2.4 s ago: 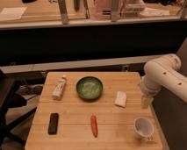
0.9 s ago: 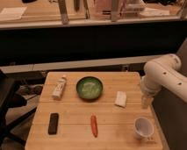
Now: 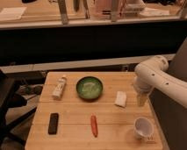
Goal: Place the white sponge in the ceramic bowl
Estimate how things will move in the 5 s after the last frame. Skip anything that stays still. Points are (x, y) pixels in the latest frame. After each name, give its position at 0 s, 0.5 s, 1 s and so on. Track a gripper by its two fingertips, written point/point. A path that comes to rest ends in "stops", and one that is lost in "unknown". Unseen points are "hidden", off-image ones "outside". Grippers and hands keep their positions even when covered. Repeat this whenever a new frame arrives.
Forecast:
white sponge: (121, 99) (121, 99) (121, 99) (121, 99) (121, 99) (121, 99) (121, 99) (120, 99) (121, 100) (114, 94) (107, 89)
robot's right gripper: (141, 105)/(133, 86) (139, 105)/(129, 87) (137, 105)/(126, 88) (135, 106)/(124, 90) (134, 107)/(122, 92) (132, 108)/(120, 94) (130, 109)/(119, 94) (128, 107)/(118, 95) (125, 104)/(119, 97) (117, 97)/(116, 95) (110, 92)/(108, 91)

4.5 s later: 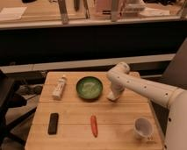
white sponge: (114, 94) (107, 89) (104, 87) (100, 86) (98, 84) (96, 84) (94, 84) (93, 83) (92, 83) (92, 83) (91, 83)
green ceramic bowl: (89, 88) (89, 88) (86, 87) (83, 86) (81, 85) (79, 85) (77, 84) (76, 84) (75, 84) (75, 84) (74, 83)
robot's right gripper: (117, 97)/(116, 95) (110, 92)/(108, 91) (105, 89)/(103, 88) (103, 87)/(101, 86) (101, 86)/(100, 84) (99, 85)/(97, 83) (97, 84)/(95, 83) (96, 83)/(94, 82) (95, 83)/(94, 82) (94, 83)/(93, 82) (93, 82)/(92, 81)

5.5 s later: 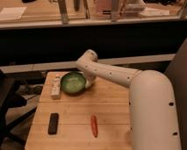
white sponge: (90, 82) (89, 82) (89, 82) (88, 81) (88, 81) (88, 81) stops
robot's right gripper: (92, 82)/(91, 81) (92, 81)/(90, 80) (91, 81)/(89, 80) (91, 80)/(89, 80) (90, 80)/(89, 79) (90, 79)/(88, 79) (89, 79)/(88, 79) (89, 79)/(87, 78) stops

